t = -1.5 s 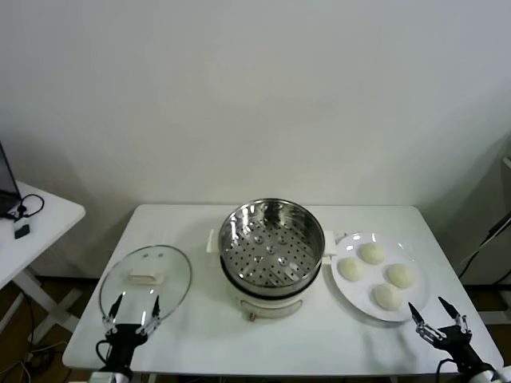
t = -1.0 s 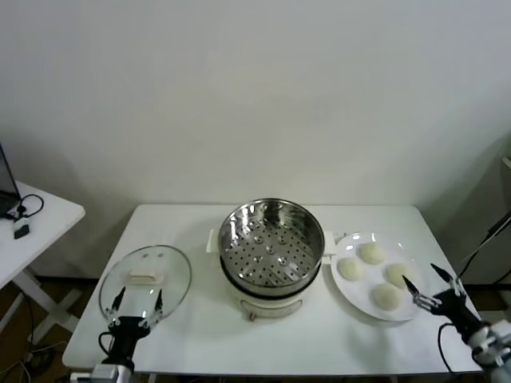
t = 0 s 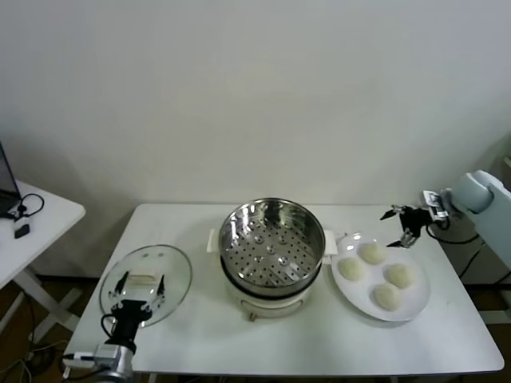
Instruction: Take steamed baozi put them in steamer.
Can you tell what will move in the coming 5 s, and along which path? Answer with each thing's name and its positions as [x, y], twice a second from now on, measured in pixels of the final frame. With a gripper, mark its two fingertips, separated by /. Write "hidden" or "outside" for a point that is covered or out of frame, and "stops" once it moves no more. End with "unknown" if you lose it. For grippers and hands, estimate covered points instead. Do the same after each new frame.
white baozi: [372, 253] [372, 253] [372, 253] [372, 253] [372, 252] [373, 247] [362, 228] [335, 189] [298, 202] [278, 221] [271, 228]
robot's left gripper: [128, 271]/[163, 274] [127, 270]/[162, 273] [127, 272]/[162, 275] [123, 275]/[158, 277] [121, 276]/[156, 278] [118, 277]/[154, 278] [111, 277]/[147, 279] [109, 277]/[146, 279] [117, 274]/[154, 278] stops
robot's right gripper: [384, 223]/[392, 250] [380, 231]/[391, 256] [374, 239]/[385, 264] [370, 242]/[381, 266] [370, 245]/[379, 266] [370, 242]/[378, 262] [365, 208]/[379, 227] [320, 175]/[342, 190] [279, 202]/[304, 210] [264, 222]/[288, 227] [255, 226]/[279, 228]

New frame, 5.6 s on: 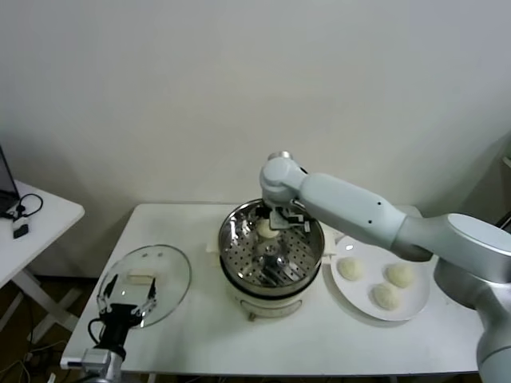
white baozi: [350, 269] [350, 269] [350, 269] [350, 269] [350, 269] [350, 269] [350, 268] [349, 249] [330, 236] [294, 238] [258, 239]
robot's left gripper: [117, 275]/[154, 278] [117, 271]/[154, 274] [114, 269]/[151, 271] [114, 268]/[151, 270] [116, 271]/[153, 273] [119, 272]/[155, 274] [119, 272]/[155, 274] [118, 271]/[155, 273] [126, 269]/[162, 272] [132, 265]/[169, 268] [127, 267]/[163, 270]
robot's right gripper: [255, 225]/[284, 226] [281, 208]/[311, 216] [339, 203]/[358, 228] [355, 236]/[367, 262] [355, 258]/[364, 284] [349, 259]/[356, 284] [350, 262]/[355, 280] [352, 247]/[355, 265] [331, 201]/[333, 219] [277, 210]/[280, 229] [247, 230]/[250, 249]

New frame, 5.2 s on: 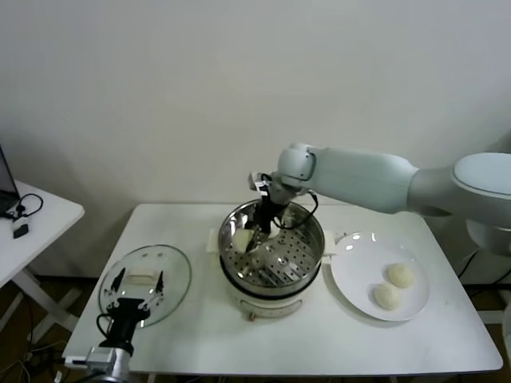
white baozi: [244, 240] [244, 245] [245, 249] stops
white baozi: [388, 297] [388, 297] [388, 297] [388, 297] [388, 297] [388, 297] [388, 297] [388, 297] [388, 297] [387, 295] [381, 271]
robot's right gripper: [244, 236]/[248, 254] [244, 241]/[248, 259] [245, 240]/[251, 265] [258, 225]/[268, 251] [329, 206]/[345, 233] [374, 238]/[390, 265] [381, 269]/[397, 297] [381, 280]/[398, 308] [381, 284]/[398, 312] [379, 286]/[393, 310] [377, 273]/[393, 296]

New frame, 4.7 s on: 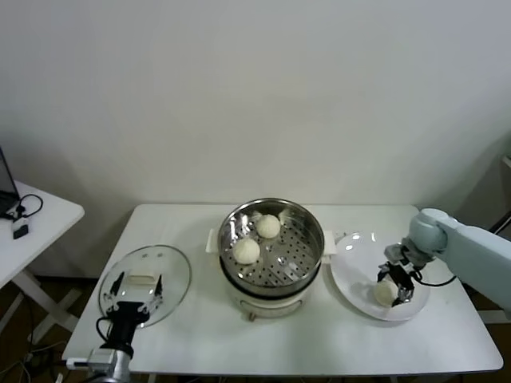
white baozi: [386, 294] [377, 251] [340, 211] [293, 231] [281, 261] [280, 270] stops
robot's left gripper: [124, 272]/[160, 274] [127, 271]/[163, 274] [132, 268]/[168, 272] [131, 270]/[167, 273] [126, 273]/[162, 276] [125, 275]/[161, 277] [124, 277]/[160, 279] [122, 277]/[158, 279] [121, 271]/[157, 274] [120, 265]/[156, 268] [113, 267]/[149, 270]
robot's right gripper: [379, 284]/[394, 307] [368, 245]/[386, 267] [323, 196]/[350, 209] [275, 229]/[304, 233] [266, 263]/[295, 263] [266, 274]/[294, 271] [264, 276]/[296, 271] [267, 261]/[300, 257] [306, 209]/[339, 221] [374, 216]/[392, 243] [402, 245]/[418, 272]

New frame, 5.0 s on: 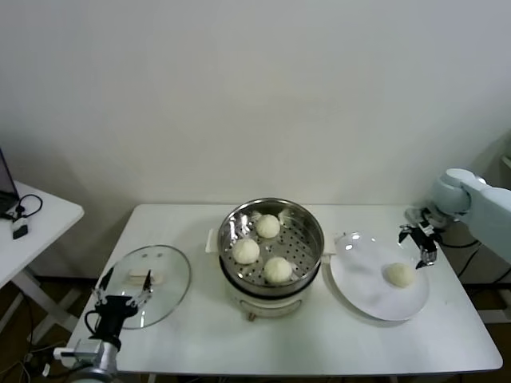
white baozi: [400, 275] [400, 275] [400, 275] [396, 270] [374, 243] [352, 216] [323, 204] [298, 220] [298, 236] [298, 241] [298, 242]
robot's left gripper: [113, 267]/[150, 270] [109, 268]/[146, 270] [109, 268]/[146, 270] [110, 267]/[147, 269] [112, 266]/[149, 269] [121, 260]/[157, 263] [142, 253]/[178, 258] [148, 253]/[184, 259] stops
robot's right gripper: [401, 244]/[417, 270] [400, 257]/[413, 284] [397, 264]/[409, 290] [399, 266]/[409, 288] [395, 253]/[404, 276] [365, 207]/[372, 230] [323, 190]/[330, 213] [293, 213]/[300, 235] [298, 227]/[306, 249] [298, 232]/[305, 254] [293, 230]/[302, 254]

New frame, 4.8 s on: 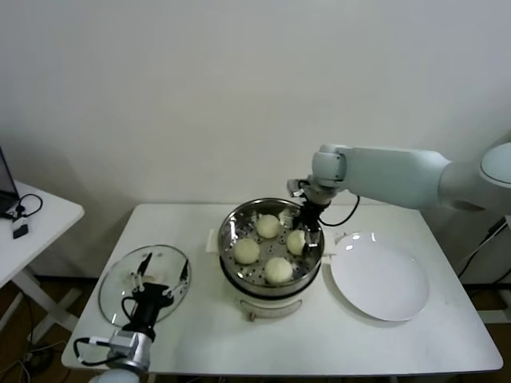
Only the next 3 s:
robot's left gripper: [151, 253]/[187, 259] [151, 252]/[186, 258] [148, 249]/[183, 254] [149, 246]/[183, 250] [152, 250]/[187, 254] [147, 254]/[182, 257] [139, 257]/[174, 260]
robot's right gripper: [295, 231]/[304, 256] [293, 224]/[303, 249] [304, 204]/[310, 232] [330, 184]/[327, 214] [338, 182]/[324, 211] [377, 197]/[350, 216] [400, 256]/[368, 265]

